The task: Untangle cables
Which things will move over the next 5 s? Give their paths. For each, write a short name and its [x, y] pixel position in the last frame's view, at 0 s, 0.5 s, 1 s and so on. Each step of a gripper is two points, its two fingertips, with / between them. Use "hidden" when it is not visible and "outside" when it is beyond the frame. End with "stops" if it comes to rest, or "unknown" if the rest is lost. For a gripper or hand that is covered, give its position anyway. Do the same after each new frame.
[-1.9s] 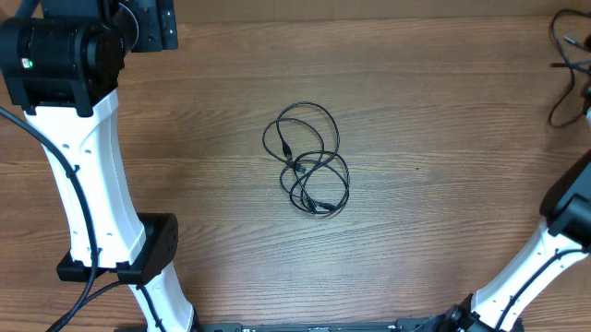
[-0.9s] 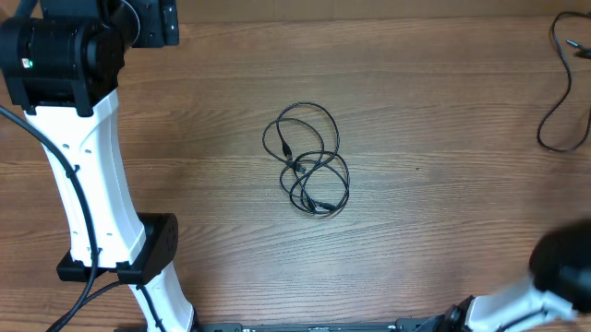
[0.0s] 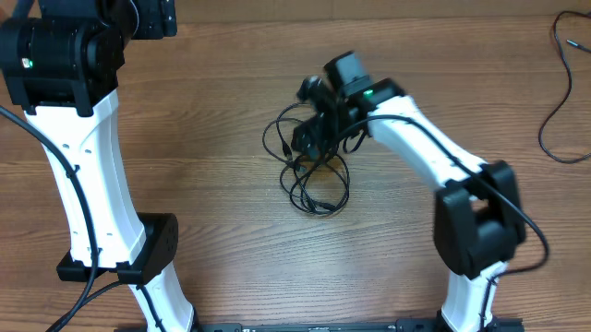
black USB cable: [313, 160] [313, 160] [313, 160] [320, 146] [340, 113] [362, 84] [385, 55] hidden hidden [509, 132] [540, 158]
thin black cable: [304, 167] [304, 167] [304, 167] [307, 157] [316, 142] [327, 144] [339, 145] stops
robot's left gripper: outside [101, 2]/[163, 3] [102, 5]/[164, 6] [103, 8]/[164, 8] [108, 8]/[172, 9] [111, 11]/[176, 13] [111, 11]/[176, 13] [112, 15]/[176, 16] [116, 26]/[175, 28] [116, 28]/[176, 32] [120, 29]/[178, 32]
robot's right gripper: [297, 147]/[323, 129] [321, 135]/[342, 124] [323, 140]/[344, 129] [332, 151]/[332, 151] outside outside outside outside outside outside outside

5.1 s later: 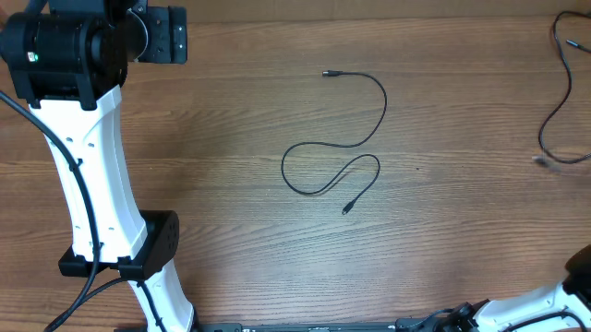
black USB cable: [546, 163] hidden [570, 180] stops
robot's left gripper: [120, 29]/[178, 33] [120, 30]/[179, 33] [121, 30]/[179, 33] [123, 30]/[181, 33] [135, 32]/[186, 36] stops
robot's right gripper: outside outside outside outside [505, 39]/[544, 46] [331, 121]/[361, 110] [301, 189]/[318, 159] [318, 195]/[326, 163] [325, 190]/[325, 190] [306, 193]/[306, 193] [294, 137]/[307, 124]

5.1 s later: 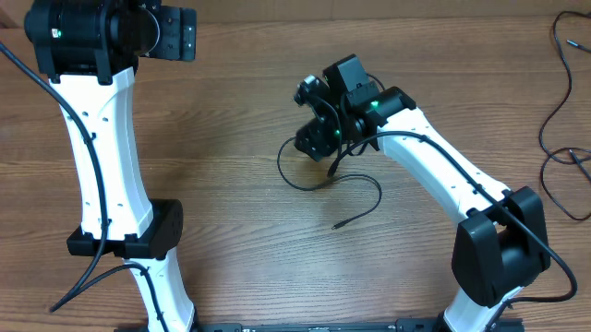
robot's left gripper: [133, 30]/[188, 36] [135, 32]/[189, 37] [136, 32]/[190, 37] [136, 32]/[190, 37] [156, 22]/[209, 27] [233, 70]/[270, 69] [277, 113]/[310, 112] [291, 85]/[323, 96] [319, 68]/[333, 96] [326, 104]/[334, 125] [329, 121]/[333, 130]
robot's right gripper: [300, 148]/[321, 130] [333, 200]/[351, 180] [334, 176]/[348, 152] [337, 169]/[337, 168] [313, 174]/[341, 147] outside [392, 14]/[454, 2] [392, 18]/[454, 4] [392, 19]/[454, 4] [397, 18]/[460, 4] [398, 30]/[460, 16]

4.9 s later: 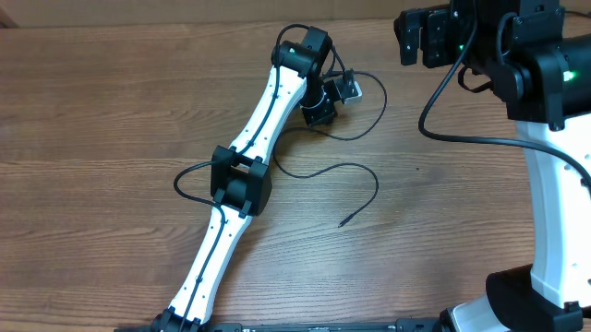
robot's left gripper: [330, 119]/[331, 122] [321, 128]/[327, 142] [325, 130]/[327, 136] [329, 132]/[329, 132] [285, 66]/[285, 66] [272, 31]/[278, 31] [242, 25]/[245, 24] [163, 11]/outside [150, 15]/[186, 4] [148, 26]/[186, 19] [147, 26]/[186, 19]
robot's right gripper: [398, 29]/[460, 15] [397, 36]/[458, 22] [397, 39]/[458, 25] [397, 39]/[458, 25] [397, 39]/[458, 25] [346, 61]/[391, 52] [252, 116]/[292, 106] [264, 145]/[304, 152] [262, 160]/[299, 173] [252, 165]/[286, 172] [264, 193]/[290, 164]

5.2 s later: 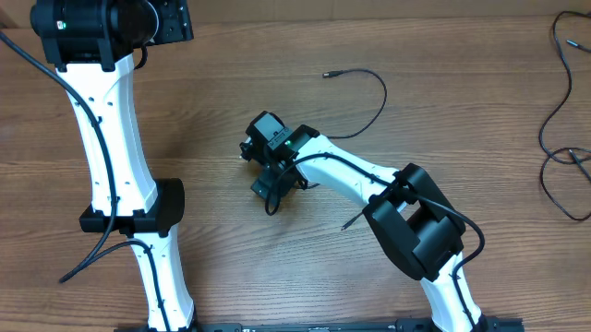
robot's right gripper: [270, 197]/[291, 166] [274, 201]/[294, 168] [300, 216]/[313, 187] [299, 213]/[309, 188] [298, 213]/[309, 185] [297, 200]/[297, 200] [289, 200]/[289, 200] [287, 200]/[287, 200] [286, 195]/[286, 195] [281, 165]/[281, 165] [286, 122]/[286, 122]

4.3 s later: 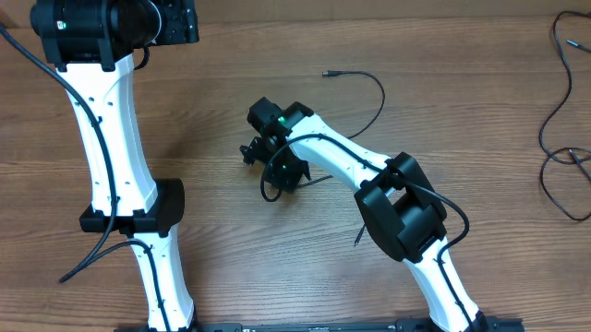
robot's left gripper: [154, 25]/[196, 20] [154, 25]/[195, 20] [154, 25]/[195, 20] [154, 25]/[195, 20] [154, 25]/[195, 20] [154, 25]/[195, 20] [155, 25]/[196, 20] [155, 25]/[197, 20] [155, 25]/[197, 20] [157, 26]/[202, 22] [187, 48]/[230, 51]
robot's right gripper: [285, 183]/[285, 183] [279, 135]/[279, 135] [325, 86]/[325, 86] [357, 64]/[362, 69] [356, 78]/[367, 96] [358, 115]/[368, 133] [359, 116]/[368, 135] [366, 134]/[366, 134] [349, 112]/[349, 112] [343, 77]/[351, 81] [337, 39]/[382, 38]

